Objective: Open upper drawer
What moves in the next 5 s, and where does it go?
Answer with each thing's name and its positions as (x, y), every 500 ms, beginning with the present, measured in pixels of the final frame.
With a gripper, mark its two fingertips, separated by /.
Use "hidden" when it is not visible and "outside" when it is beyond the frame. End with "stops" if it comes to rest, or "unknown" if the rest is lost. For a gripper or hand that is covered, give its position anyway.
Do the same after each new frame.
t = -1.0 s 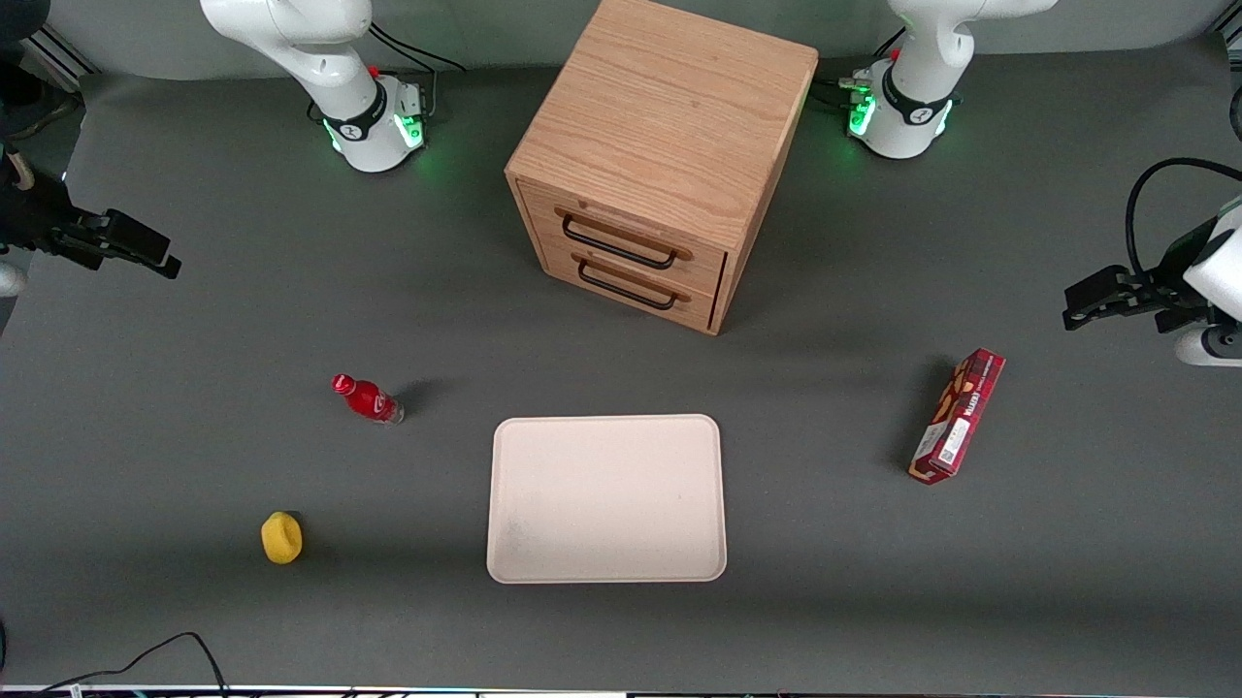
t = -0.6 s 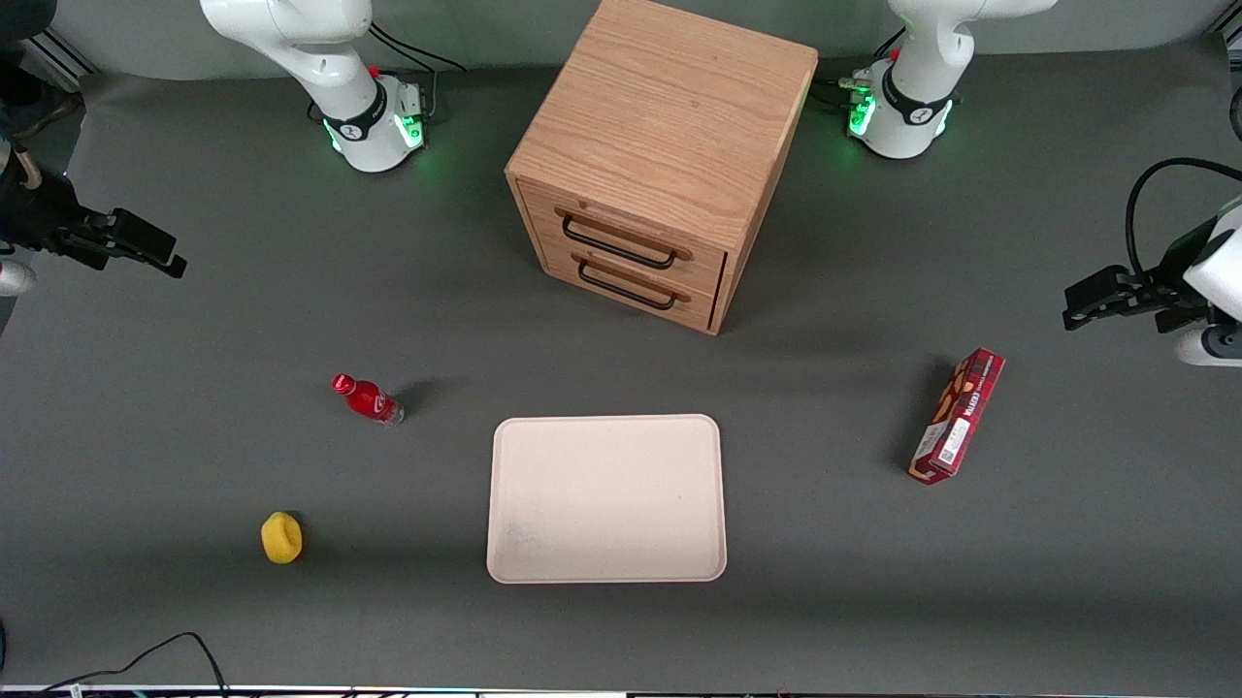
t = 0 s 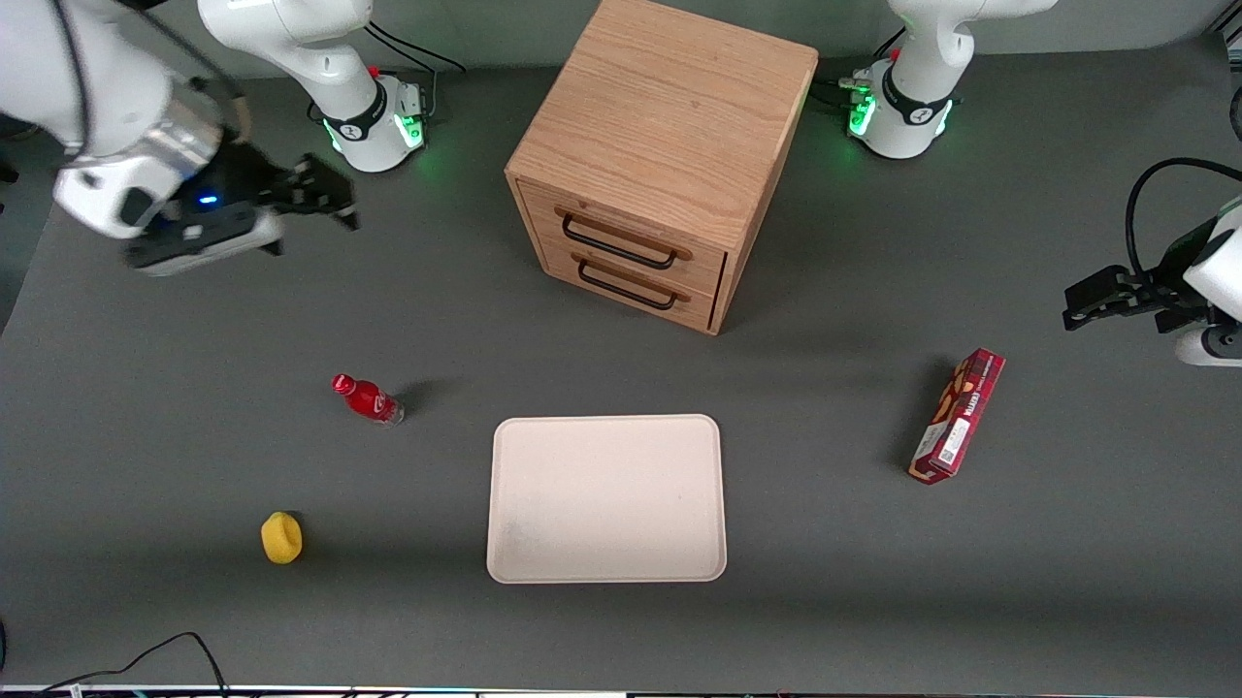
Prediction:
wooden drawer with black handle: (652, 169) (652, 169) (652, 169) (652, 169) (652, 169) (652, 169) (652, 169) (639, 197) (626, 225) (614, 253) (602, 279)
gripper: (287, 248)/(357, 223) (495, 254)/(543, 201) (582, 287)/(617, 231) (596, 290)/(624, 233) (597, 296)/(623, 240) (600, 308)/(623, 252) (602, 314)/(624, 257) (579, 353)/(601, 297) (563, 381)/(587, 324) (541, 410)/(566, 353) (520, 437)/(547, 379)

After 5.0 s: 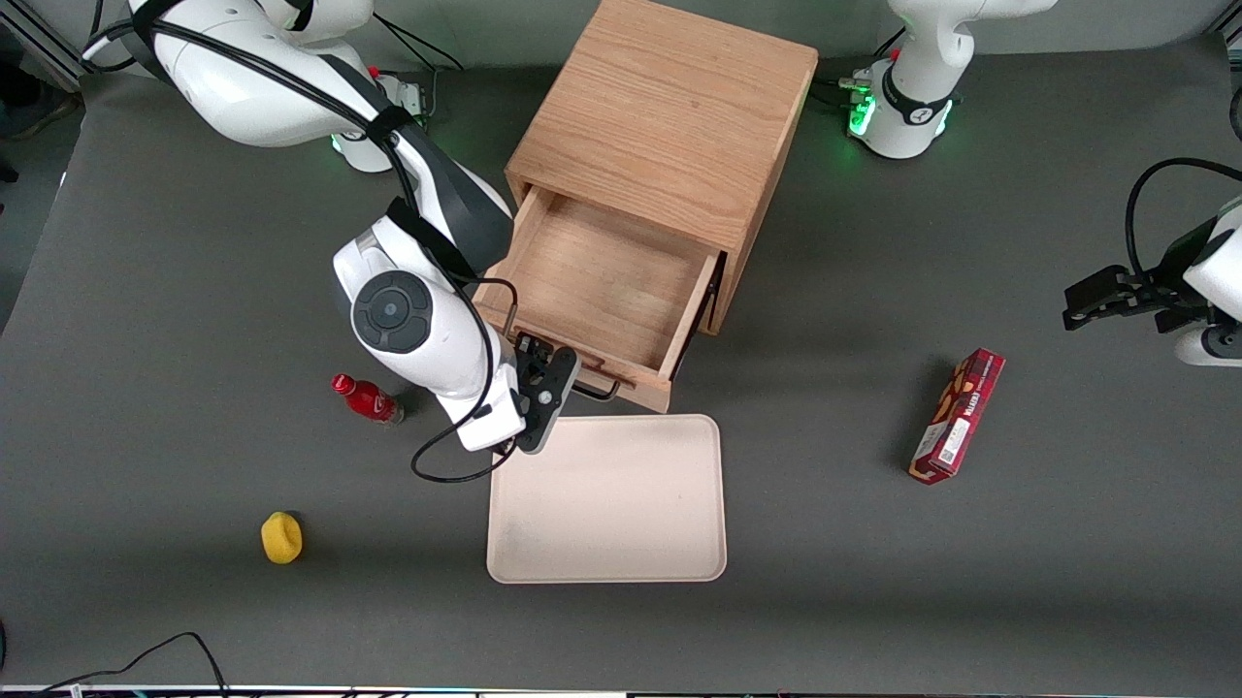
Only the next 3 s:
wooden drawer with black handle: (602, 279) (595, 293) (589, 307) stops
gripper: (520, 437)/(547, 378) (506, 450)/(534, 391) (490, 465)/(517, 404) (496, 463)/(525, 402) (402, 445)/(451, 380) (196, 318)/(270, 291) (135, 266)/(213, 264)

